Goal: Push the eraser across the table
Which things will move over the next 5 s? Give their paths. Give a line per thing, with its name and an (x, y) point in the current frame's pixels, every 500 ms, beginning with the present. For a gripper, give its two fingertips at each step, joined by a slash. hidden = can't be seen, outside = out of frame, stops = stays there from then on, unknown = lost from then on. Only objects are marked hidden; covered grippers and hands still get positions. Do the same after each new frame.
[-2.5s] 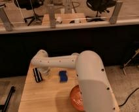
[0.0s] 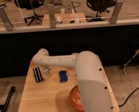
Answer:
black eraser with white stripes: (38, 75) (38, 75) (38, 75) (38, 75) (38, 75) (37, 75) (36, 75) (36, 76) (35, 75) (35, 75) (32, 74)
robot's right gripper: (48, 78)/(47, 77) (48, 78)/(47, 77) (48, 78)/(47, 77) (48, 78)/(47, 77) (47, 79)/(46, 79) (44, 79)/(43, 79) (41, 80)/(40, 80) (40, 81)/(39, 81) (39, 81)/(38, 81) (38, 81)/(37, 81) (32, 80)/(31, 80)

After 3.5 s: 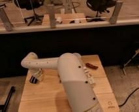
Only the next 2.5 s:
black eraser with white stripes: (36, 76) (35, 75) (35, 75) (32, 74) stops
robot's right gripper: (40, 81)/(39, 81) (39, 81)/(38, 81) (38, 81)/(37, 81) (32, 80)/(31, 80) (30, 80)/(29, 80) (33, 79)/(32, 78)

